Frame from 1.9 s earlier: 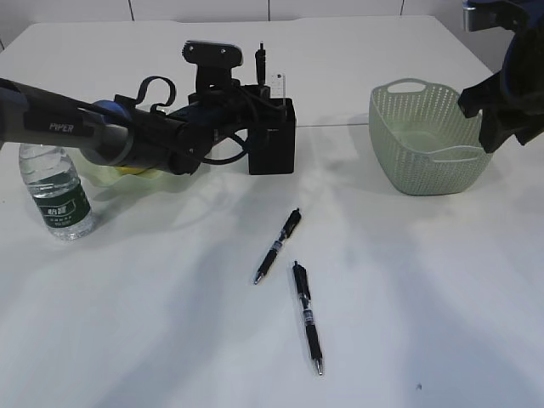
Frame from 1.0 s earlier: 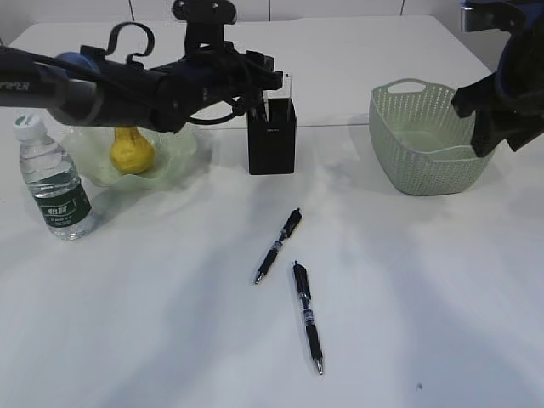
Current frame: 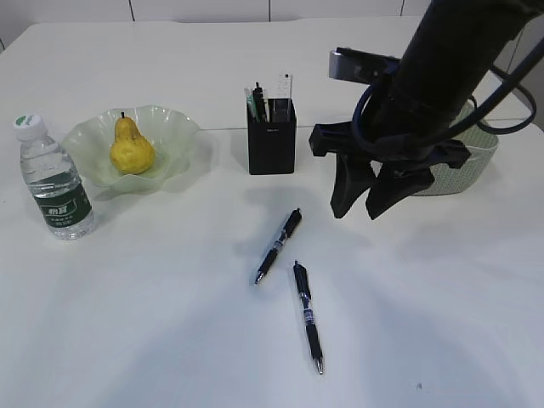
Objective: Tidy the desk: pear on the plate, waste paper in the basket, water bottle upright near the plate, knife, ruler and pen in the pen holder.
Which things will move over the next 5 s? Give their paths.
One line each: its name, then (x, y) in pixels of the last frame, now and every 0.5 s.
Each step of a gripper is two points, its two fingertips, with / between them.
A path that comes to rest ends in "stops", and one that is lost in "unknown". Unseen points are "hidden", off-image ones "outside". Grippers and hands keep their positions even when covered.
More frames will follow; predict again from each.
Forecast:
black pen: (308, 317) (308, 317) (308, 317) (308, 317) (308, 317) (308, 317) (308, 317) (318, 315) (336, 304) (323, 267) (293, 181)
robot's right gripper: (341, 207)/(372, 209) (313, 240)/(343, 240) (310, 296)/(339, 293) (295, 294)/(323, 294) (293, 300)/(322, 300) (297, 300)/(325, 298) (297, 311)/(325, 308) (311, 316)/(334, 312) (336, 309)/(346, 306) (333, 294)/(341, 291) (285, 181)/(293, 179)

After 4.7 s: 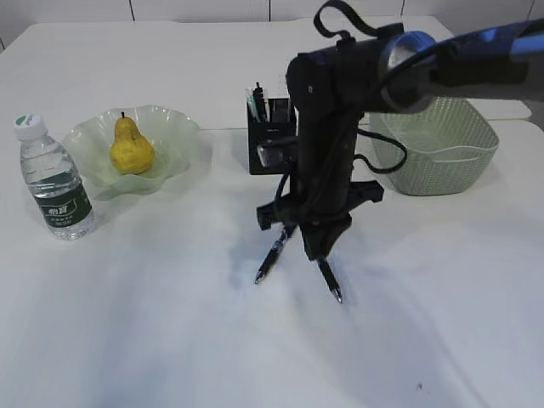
black pen: (319, 253) (279, 143) (270, 87) (267, 64) (266, 51) (268, 68) (272, 75) (277, 82) (274, 109) (271, 124) (271, 124)
robot's right gripper: (317, 259)/(325, 256) (275, 140)/(282, 138) (266, 83)/(273, 81) (255, 38)/(262, 37) (265, 55)/(271, 54) (272, 79)/(279, 77) (278, 80)/(284, 78) (280, 86)/(288, 85) (275, 94)/(292, 92) (280, 99)/(303, 98) (305, 105)/(332, 107)

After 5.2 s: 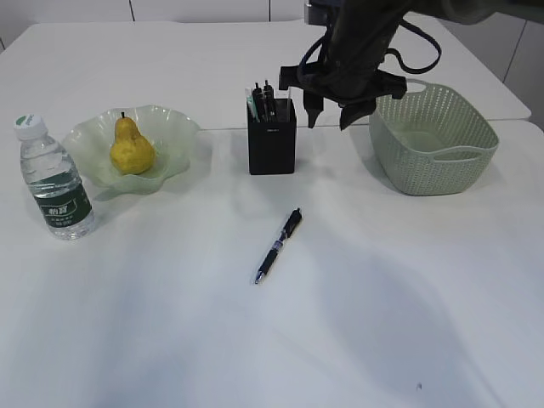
black pen: (278, 246) (278, 246) (278, 246) (278, 246) (278, 246) (278, 246) (280, 245) (290, 242) (291, 215) (280, 153) (281, 92)
robot's right gripper: (313, 123)/(341, 125) (286, 157)/(316, 163) (256, 171)/(287, 177) (256, 203)/(293, 215) (262, 229)/(298, 240) (264, 239)/(300, 250) (266, 244)/(302, 254) (295, 243)/(303, 244) (293, 237)/(299, 237) (276, 144)/(282, 143) (275, 92)/(281, 90)

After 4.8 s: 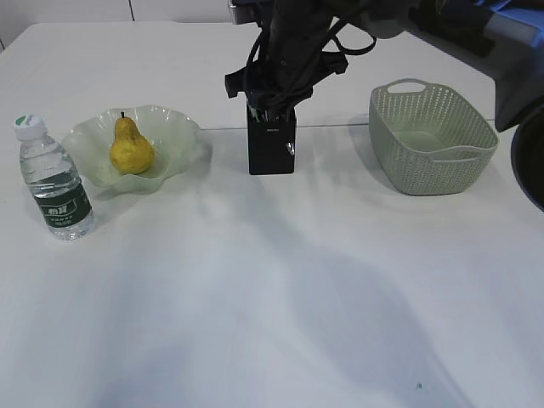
black pen: (280, 111) (283, 62) (283, 47) (274, 48) (275, 58) (276, 68) (277, 77) (280, 115) (281, 126) stops
robot's right gripper: (277, 113)/(283, 111) (282, 62)/(288, 60) (286, 53)/(292, 51) (273, 52)/(279, 50) (272, 65)/(278, 63) (276, 87)/(281, 86) (276, 87)/(281, 86) (268, 88)/(287, 83) (276, 36)/(298, 32) outside outside

